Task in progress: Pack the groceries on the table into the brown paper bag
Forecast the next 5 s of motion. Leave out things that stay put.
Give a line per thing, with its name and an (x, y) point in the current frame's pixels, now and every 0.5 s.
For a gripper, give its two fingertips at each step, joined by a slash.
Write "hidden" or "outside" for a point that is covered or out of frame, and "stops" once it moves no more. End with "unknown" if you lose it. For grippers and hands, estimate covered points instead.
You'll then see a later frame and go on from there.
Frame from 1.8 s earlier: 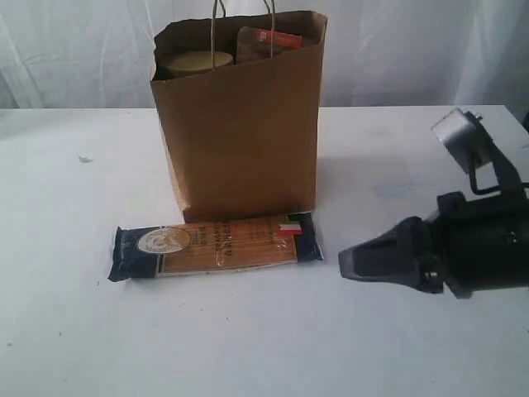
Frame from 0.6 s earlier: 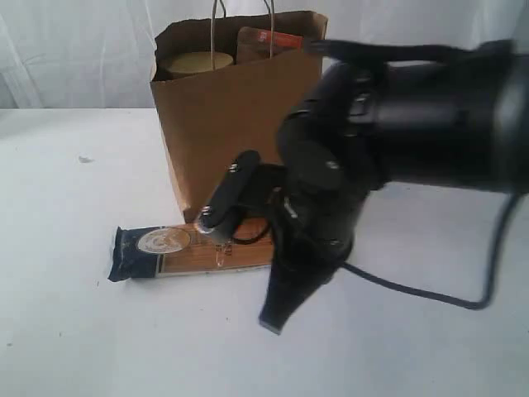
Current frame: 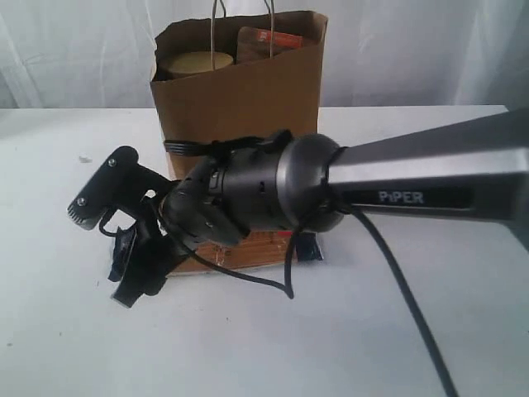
spaghetti packet: (216, 246) (216, 246) (223, 257) (226, 287) (209, 342) (203, 357) stops
robot's right gripper: (134, 271)/(169, 221) (114, 273)/(148, 227) (120, 286)/(146, 249) (135, 287)/(138, 283) (98, 384)/(118, 339) outside/(161, 324) (134, 332)/(176, 278) (127, 343)/(179, 278) (124, 395)/(176, 329) outside/(139, 318) (127, 378)/(160, 295)

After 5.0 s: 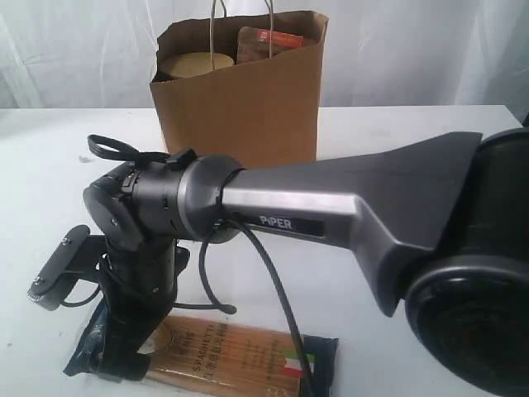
spaghetti packet: (203, 356) (202, 353) (201, 350) (204, 325) (264, 228) (343, 182) hidden hidden hidden (345, 3) (330, 2)
robot's right gripper: (127, 378)/(160, 295) outside/(162, 317) (138, 372)/(154, 339) (112, 308)/(135, 275) (200, 206)/(228, 168) outside outside outside outside outside outside

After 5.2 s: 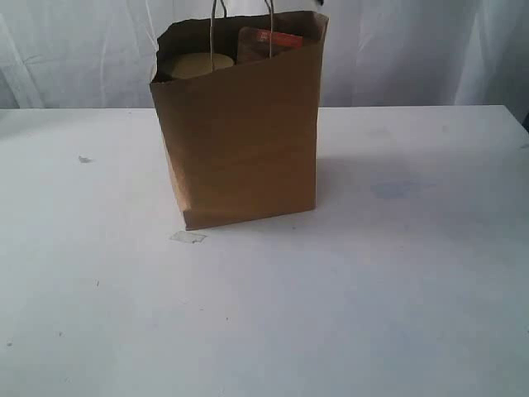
spaghetti packet: (319, 1) hidden hidden hidden (241, 7) (250, 14) (258, 22) (258, 30) (257, 36) stops

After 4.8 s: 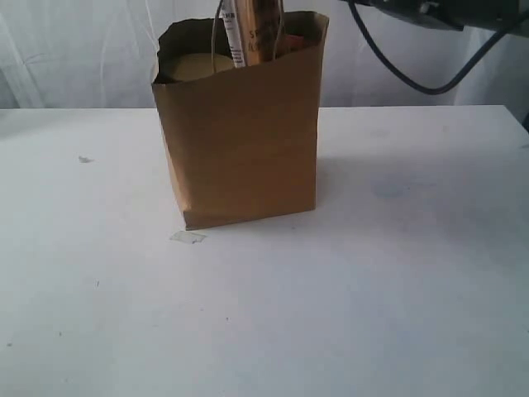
spaghetti packet: (254, 38) (254, 38) (259, 37) (250, 58) (247, 63) stops

